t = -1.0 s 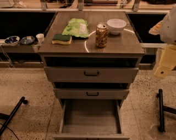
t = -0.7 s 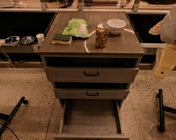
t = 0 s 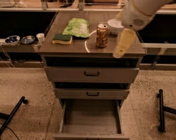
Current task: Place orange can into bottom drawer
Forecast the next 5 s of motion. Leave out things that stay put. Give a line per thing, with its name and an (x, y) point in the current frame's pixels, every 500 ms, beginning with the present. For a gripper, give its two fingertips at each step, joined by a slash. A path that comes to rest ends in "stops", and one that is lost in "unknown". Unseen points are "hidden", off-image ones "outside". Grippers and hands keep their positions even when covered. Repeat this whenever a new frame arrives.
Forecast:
orange soda can: (101, 36) (101, 36) (101, 36) (101, 36) (101, 36) (102, 36) (102, 36) (103, 40) (105, 50) (102, 59) (101, 72)
robot gripper with yellow fingers: (117, 56)/(116, 18) (109, 48)/(113, 14) (101, 39)/(110, 11) (95, 35)/(106, 11) (91, 37)/(102, 17) (94, 35)/(100, 23) (95, 35)/(98, 25) (96, 40)/(98, 29) (99, 52)/(99, 39) (96, 60)/(96, 49) (96, 73)/(96, 63)

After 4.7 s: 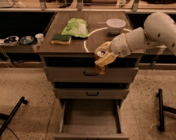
orange soda can: (101, 62) (101, 77) (102, 92) (101, 94) (100, 96) (100, 105) (99, 110) (98, 114) (97, 118) stops
robot gripper with yellow fingers: (95, 63)/(95, 52) (96, 78)/(97, 68) (97, 94)/(98, 84) (96, 95)/(97, 86) (96, 97)/(98, 88) (96, 107)/(97, 99) (95, 113)/(96, 105) (94, 118)/(95, 110) (93, 122)/(94, 114) (93, 122)/(94, 114) (93, 121)/(94, 112)

